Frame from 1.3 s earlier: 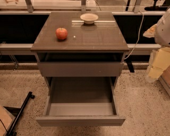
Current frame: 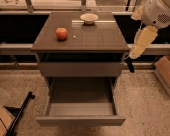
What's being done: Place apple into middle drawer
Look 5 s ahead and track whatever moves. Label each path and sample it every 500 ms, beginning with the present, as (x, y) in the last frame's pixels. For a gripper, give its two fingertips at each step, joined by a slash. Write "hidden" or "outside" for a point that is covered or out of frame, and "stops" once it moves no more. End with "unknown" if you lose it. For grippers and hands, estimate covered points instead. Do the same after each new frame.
red apple: (62, 34) (62, 34) (62, 34) (62, 34) (62, 34) (62, 34) (62, 34) (62, 34) (62, 34) (60, 34) (65, 35)
robot gripper: (133, 57)/(132, 18) (120, 53)/(123, 17) (107, 49)/(114, 17) (96, 41)/(105, 14) (86, 33)/(97, 10) (80, 37)/(90, 17) (71, 40)/(80, 22) (60, 42)/(69, 26) (53, 42)/(62, 28) (55, 39)/(61, 30) (61, 40)/(66, 32)

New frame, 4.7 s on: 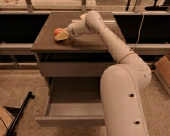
red apple: (60, 34) (67, 36) (77, 40) (87, 49) (92, 63) (88, 79) (85, 86) (83, 89) (82, 92) (82, 98) (82, 101)
robot gripper: (56, 39)/(61, 31) (64, 41)/(69, 33) (73, 47)/(78, 37) (84, 57)/(88, 45) (90, 71)/(94, 58) (86, 86)/(90, 75) (82, 91)/(86, 82) (79, 94)/(84, 86) (78, 98)/(82, 90) (79, 103)/(83, 95) (79, 106)/(83, 98)

